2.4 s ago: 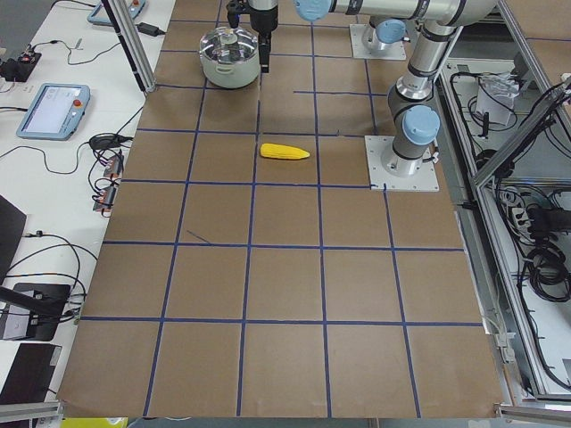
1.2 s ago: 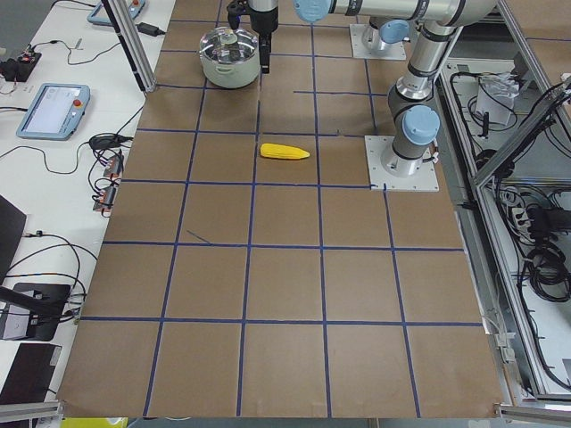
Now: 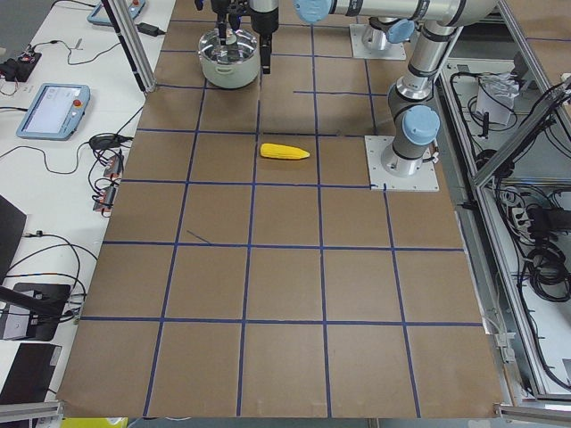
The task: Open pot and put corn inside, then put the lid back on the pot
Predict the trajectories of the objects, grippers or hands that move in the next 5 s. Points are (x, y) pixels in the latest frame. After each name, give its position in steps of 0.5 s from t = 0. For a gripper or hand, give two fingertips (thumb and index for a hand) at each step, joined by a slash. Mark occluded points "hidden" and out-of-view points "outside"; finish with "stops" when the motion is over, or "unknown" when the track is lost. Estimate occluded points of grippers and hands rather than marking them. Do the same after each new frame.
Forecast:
robot's left gripper: (267, 74)/(268, 55) (267, 74)/(268, 55) (267, 74)/(268, 55) (267, 74)/(268, 55) (267, 74)/(268, 55) (267, 74)/(268, 55) (268, 74)/(269, 56) (267, 105)/(270, 87) (275, 138)/(279, 120) (283, 156)/(286, 138) (281, 160)/(285, 143)
robot's right gripper: (224, 45)/(224, 33) (218, 42)/(219, 29) (220, 43)/(221, 31) (223, 43)/(224, 31) (227, 43)/(227, 33) (228, 41)/(228, 34) (222, 23)/(222, 16) outside outside outside outside

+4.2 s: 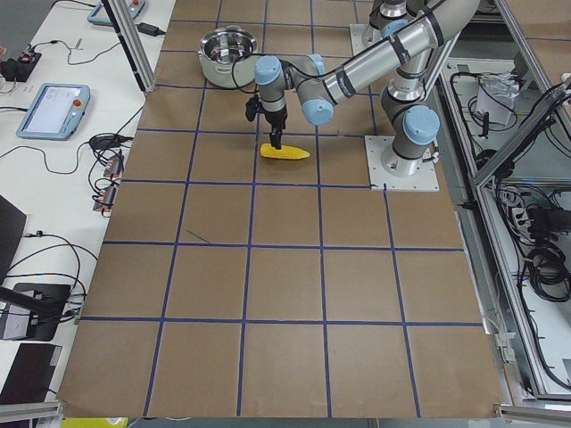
yellow corn cob: (284, 152) (284, 152) (284, 152) (275, 140) (263, 123) (251, 102) (239, 76) (226, 50) (226, 47) (228, 50) (229, 54)
human hand: outside outside (4, 57)/(13, 52) (3, 52)/(10, 47) (2, 46)/(7, 41) (2, 45)/(6, 41) (4, 52)/(11, 48) (6, 58)/(15, 56) (6, 60)/(16, 58) (6, 59)/(16, 56) (9, 52)/(18, 50)
robot's left gripper: (279, 148)/(283, 129) (282, 159)/(286, 141) (279, 160)/(283, 143) (278, 155)/(279, 147) (265, 137)/(266, 132) (244, 102)/(245, 97) (224, 67)/(225, 63) (220, 50)/(220, 46) (223, 48)/(223, 44) (223, 51)/(224, 43) (221, 54)/(224, 39)

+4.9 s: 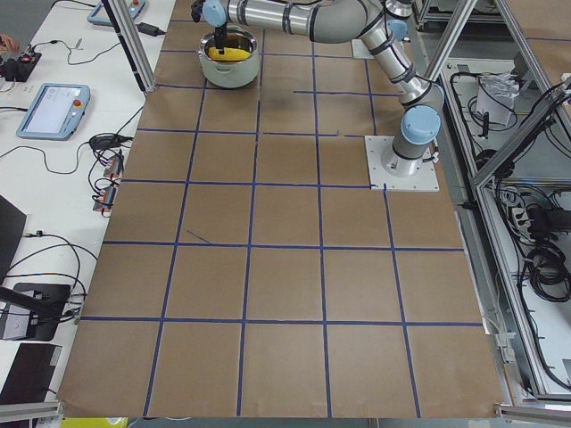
glass pot lid: hidden hidden hidden hidden (256, 8) (240, 20) (224, 32) (220, 37) (223, 40) stops
human hand: (9, 50)/(18, 49) (9, 58)/(20, 54) (9, 67)/(22, 59) stops
robot's left gripper: (222, 54)/(224, 40) (217, 55)/(221, 40) (223, 62)/(227, 47) (249, 71)/(252, 54) (263, 65)/(264, 47) stops
robot's right gripper: outside outside outside outside outside (233, 20)/(234, 13) (221, 29)/(221, 22) (219, 37)/(219, 29) (223, 40)/(223, 33) (226, 42)/(226, 35) (227, 41)/(227, 33)

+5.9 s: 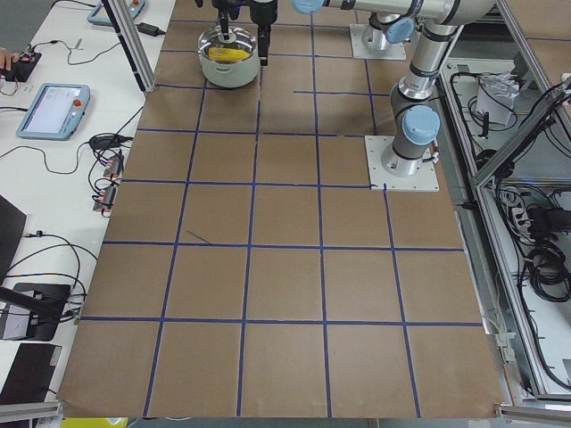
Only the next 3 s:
robot's right gripper: (227, 40)/(227, 29) (225, 28)/(224, 15) outside outside outside outside outside

